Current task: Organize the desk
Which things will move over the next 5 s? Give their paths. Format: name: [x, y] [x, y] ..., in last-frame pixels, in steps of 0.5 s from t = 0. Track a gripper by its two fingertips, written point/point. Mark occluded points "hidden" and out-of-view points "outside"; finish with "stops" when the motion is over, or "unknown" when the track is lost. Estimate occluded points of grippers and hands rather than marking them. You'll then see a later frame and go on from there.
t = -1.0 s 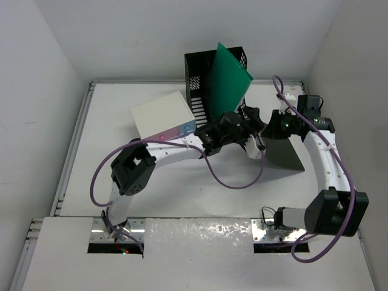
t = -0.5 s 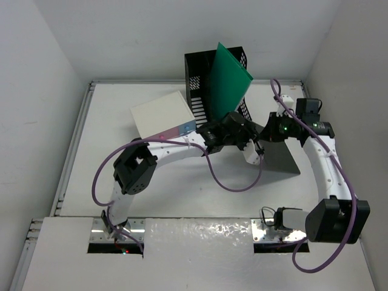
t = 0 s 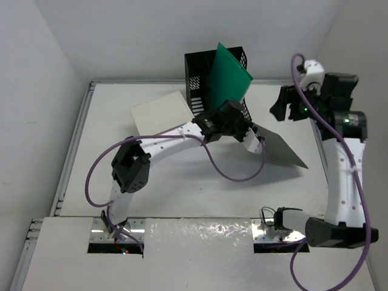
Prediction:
black clipboard: [273, 145] [247, 116] [240, 113] [233, 115] [232, 120] [238, 126] [235, 110] [220, 85] [208, 79] [196, 84] [206, 88]
robot's left gripper: [251, 124]/[250, 126] [224, 108]/[224, 110] [211, 114]/[211, 117] [206, 115]/[206, 117] [208, 116]/[208, 119] [206, 109]/[207, 117] [173, 80]/[188, 104] [110, 112]/[129, 121] [121, 110]/[137, 116] [124, 98]/[139, 103] [113, 80]/[131, 88]
robot's right gripper: [271, 110]/[288, 107] [274, 123]/[294, 106] [256, 126]/[268, 111] [253, 117]/[265, 98] [246, 131]/[254, 115] [237, 127]/[237, 126] [244, 113]/[244, 113] [222, 88]/[223, 88] [208, 79]/[209, 79] [193, 86]/[194, 86] [190, 93]/[209, 85]

